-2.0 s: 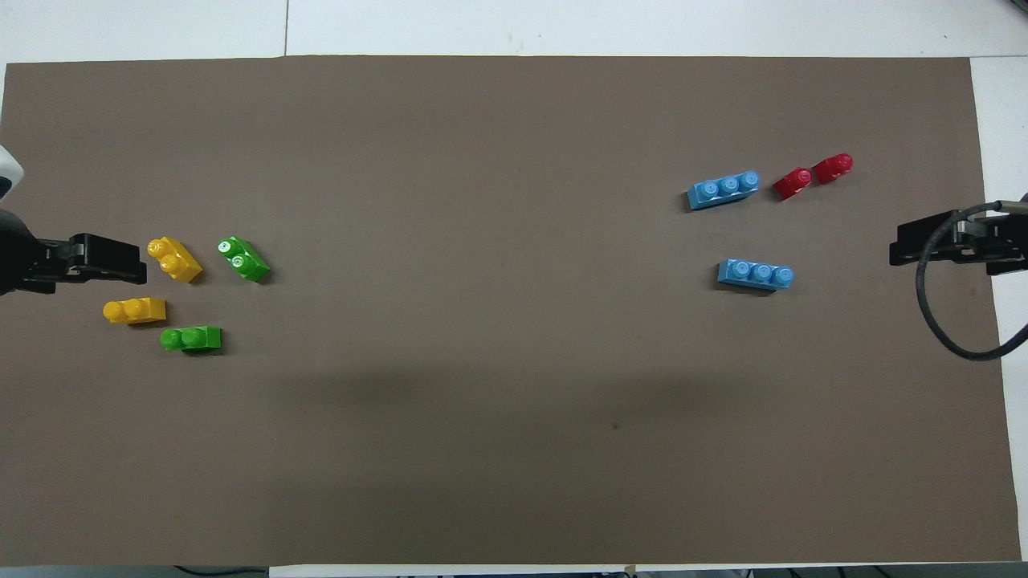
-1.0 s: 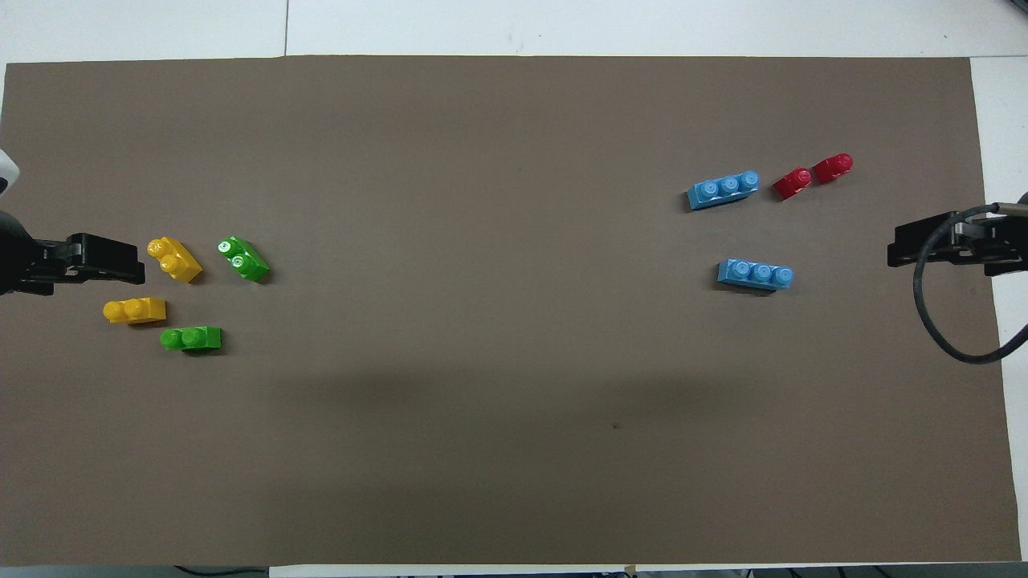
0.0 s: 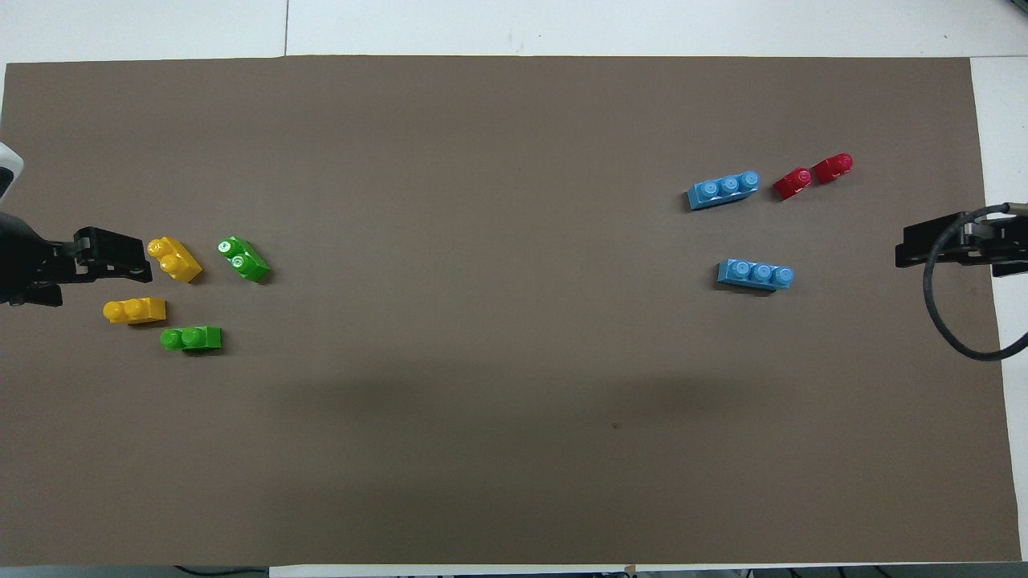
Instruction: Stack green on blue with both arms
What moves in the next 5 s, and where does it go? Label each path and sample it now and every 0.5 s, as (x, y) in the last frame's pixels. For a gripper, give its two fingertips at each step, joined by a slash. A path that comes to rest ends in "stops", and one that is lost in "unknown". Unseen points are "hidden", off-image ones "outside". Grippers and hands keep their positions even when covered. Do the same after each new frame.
green toy brick: (244, 258) (244, 258) (244, 258) (244, 258) (244, 258) (244, 258) (244, 258) (244, 257) (245, 253) (260, 243) (308, 241)
robot's left gripper: (141, 271)/(57, 295) (170, 263)/(100, 304) (216, 252)/(166, 301) (244, 236)/(207, 285) (254, 238)/(219, 284) (250, 234)/(216, 280) (247, 232)/(217, 274) (243, 239)/(231, 256) (243, 236)/(232, 253) (253, 215)/(242, 234) (321, 212)/(314, 235)
robot's right gripper: (997, 265)/(905, 256) (1012, 266)/(920, 255) (1015, 264)/(923, 253) (995, 264)/(909, 228) (940, 252)/(873, 200) (866, 225)/(825, 159) (796, 199)/(771, 137) (778, 193)/(757, 134) (774, 183)/(758, 125) (760, 196)/(745, 141) (758, 211)/(740, 159)

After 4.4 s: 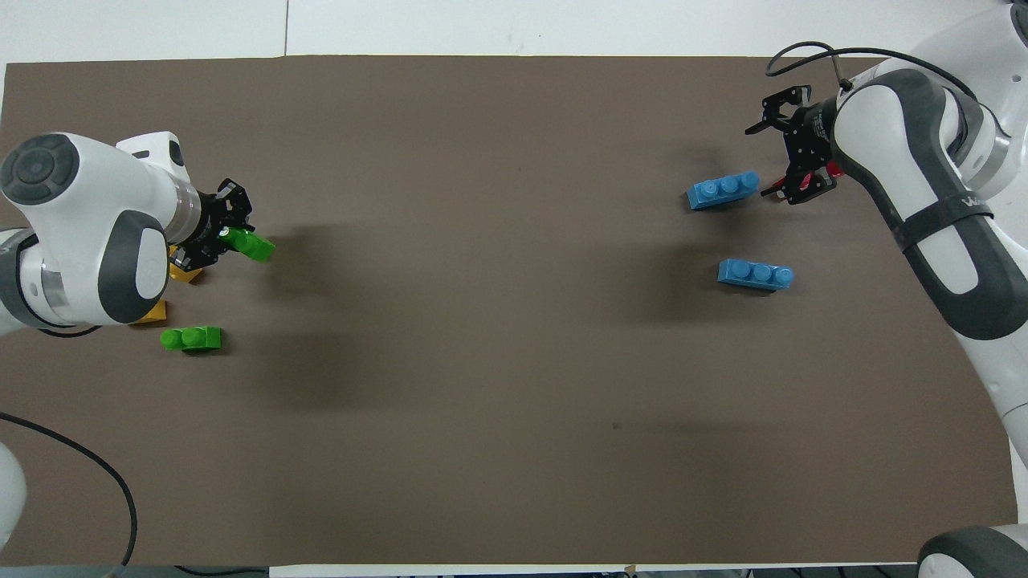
green toy brick: (247, 244) (295, 242) (343, 240) (386, 238) (393, 241) (394, 241) (391, 238) (389, 235) (398, 236) (444, 250) (491, 258)
long blue toy brick: (723, 189) (723, 189) (723, 189) (723, 189) (723, 195) (711, 189) (623, 197) (561, 233) (539, 249) (533, 257) (532, 260)
robot's left gripper: (246, 223)/(234, 241) (306, 211)/(297, 233) (353, 218)/(351, 243) (372, 226)/(373, 250) (379, 228)/(380, 253) (379, 228)/(379, 253) (378, 227)/(378, 252) (373, 222)/(374, 247) (378, 221)/(379, 247) (438, 239)/(438, 264) (477, 245)/(477, 268)
robot's right gripper: (764, 190)/(749, 135) (757, 209)/(740, 156) (756, 207)/(739, 155) (748, 206)/(734, 159) (740, 203)/(729, 177) (728, 195)/(720, 176) (638, 200)/(635, 177) (573, 241)/(570, 220) (560, 260)/(558, 239) (549, 269)/(549, 249) (549, 270)/(549, 250)

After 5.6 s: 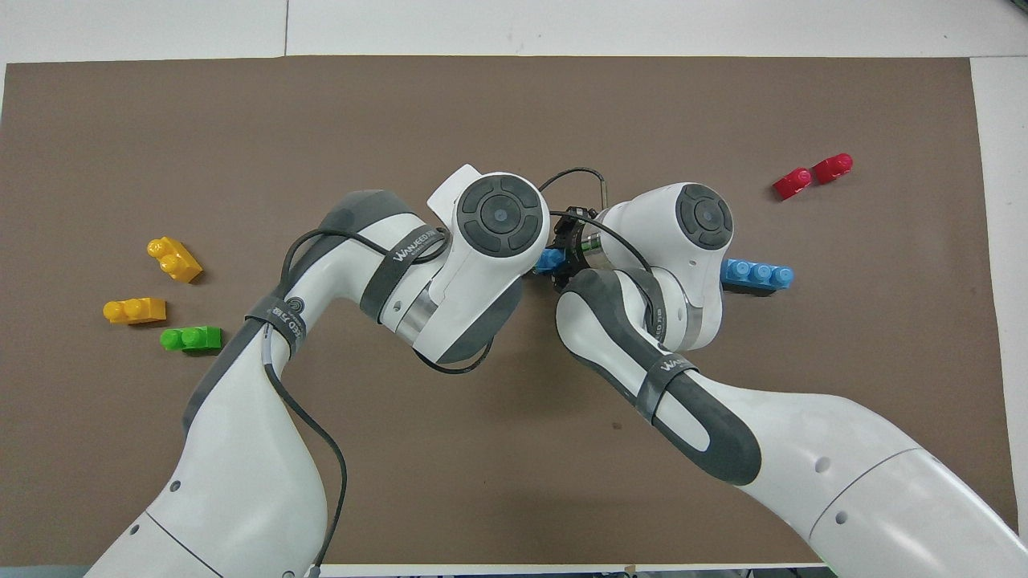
robot's left gripper: (502, 243)/(502, 265) (512, 246)/(511, 268) (511, 244)/(510, 266) (514, 243)/(513, 264) (512, 243)/(512, 264) (510, 225)/(509, 276) (474, 185)/(476, 248) (376, 155)/(372, 221) (307, 167)/(275, 224) (205, 204)/(140, 237) (163, 239)/(81, 258)
robot's right gripper: (549, 270)/(549, 250) (549, 270)/(549, 250) (549, 270)/(549, 250) (549, 270)/(549, 250) (549, 270)/(549, 250) (549, 269)/(549, 250) (549, 269)/(549, 250) (554, 287)/(554, 238) (573, 277)/(573, 222) (689, 225)/(669, 163) (825, 218)/(770, 177)

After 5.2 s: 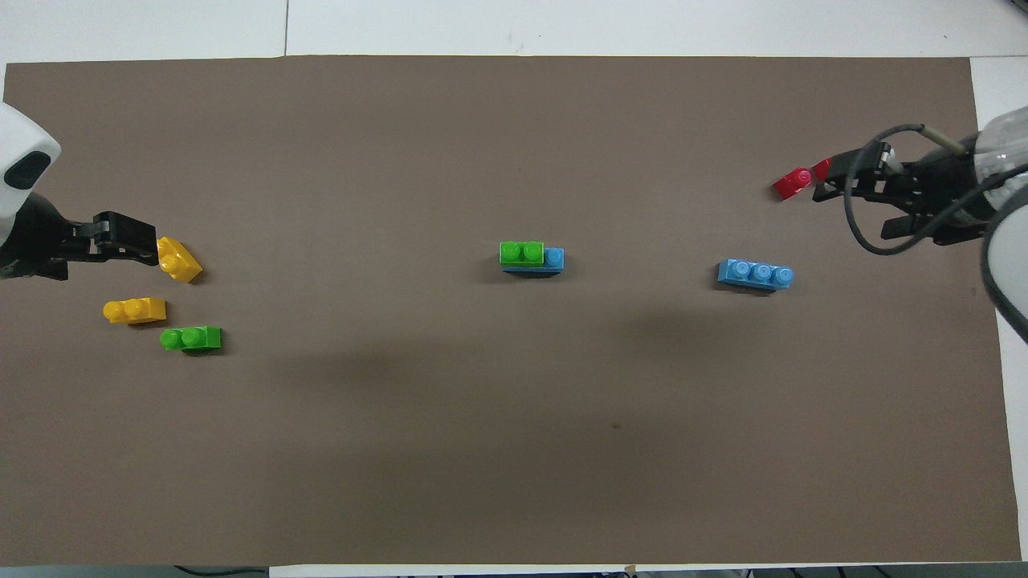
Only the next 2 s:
robot's left gripper: (148, 255)/(62, 270) (135, 278)/(48, 291) stops
robot's right gripper: (886, 229)/(822, 196) (960, 261)/(875, 251) (980, 265)/(891, 263) (989, 251)/(899, 249) (1001, 252)/(907, 251)

